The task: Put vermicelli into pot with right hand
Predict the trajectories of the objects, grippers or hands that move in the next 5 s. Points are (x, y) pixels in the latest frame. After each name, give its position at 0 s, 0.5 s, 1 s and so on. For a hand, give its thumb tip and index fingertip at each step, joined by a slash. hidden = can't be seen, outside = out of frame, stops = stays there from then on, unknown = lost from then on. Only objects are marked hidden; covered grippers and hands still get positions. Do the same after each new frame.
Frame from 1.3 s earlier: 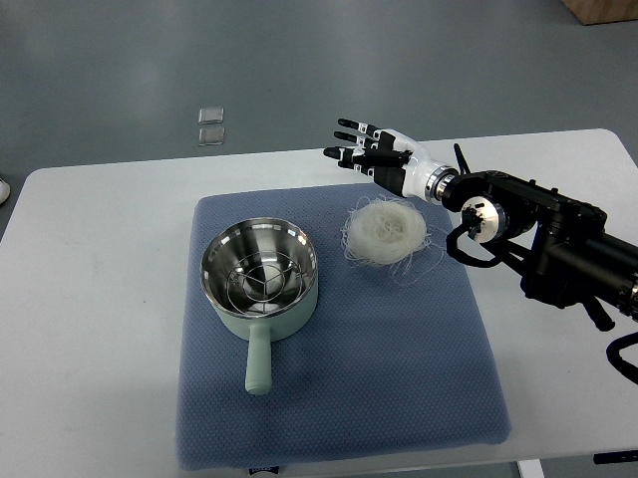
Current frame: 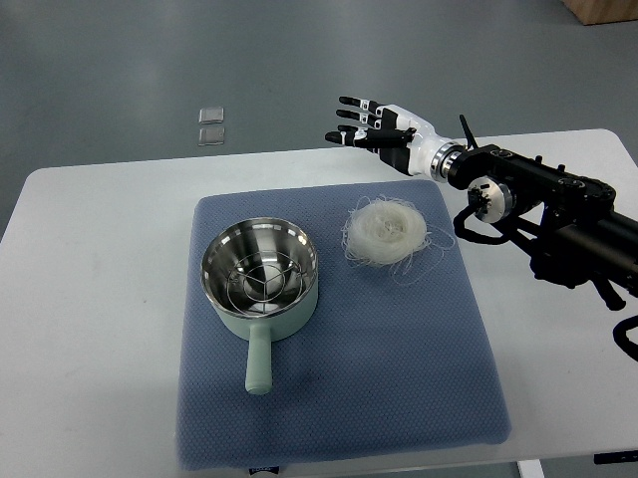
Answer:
white vermicelli bundle: (385, 232) (385, 232) (385, 232) (384, 234) (383, 235) (383, 237) (381, 239) (383, 237) (380, 200) (316, 206) (261, 220)
black and white robot hand: (326, 137)/(339, 100) (329, 146)/(338, 98) (333, 155)/(338, 96) (352, 191)/(342, 135) (370, 227)/(347, 174) (389, 263)/(351, 213) (382, 262)/(349, 218) (376, 248)/(358, 213) (369, 205)/(354, 171) (307, 209)/(285, 174) (256, 222)/(226, 186)

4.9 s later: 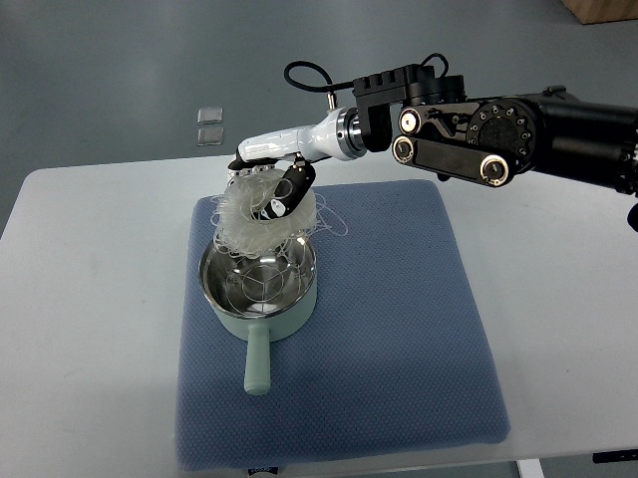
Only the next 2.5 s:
white vermicelli bundle: (264, 214) (249, 242) (252, 262) stops
black and white robot hand: (256, 216)/(229, 180) (254, 244)/(213, 209) (281, 236)/(220, 177) (290, 179)/(266, 110) (363, 139)/(370, 108) (374, 148)/(382, 126)

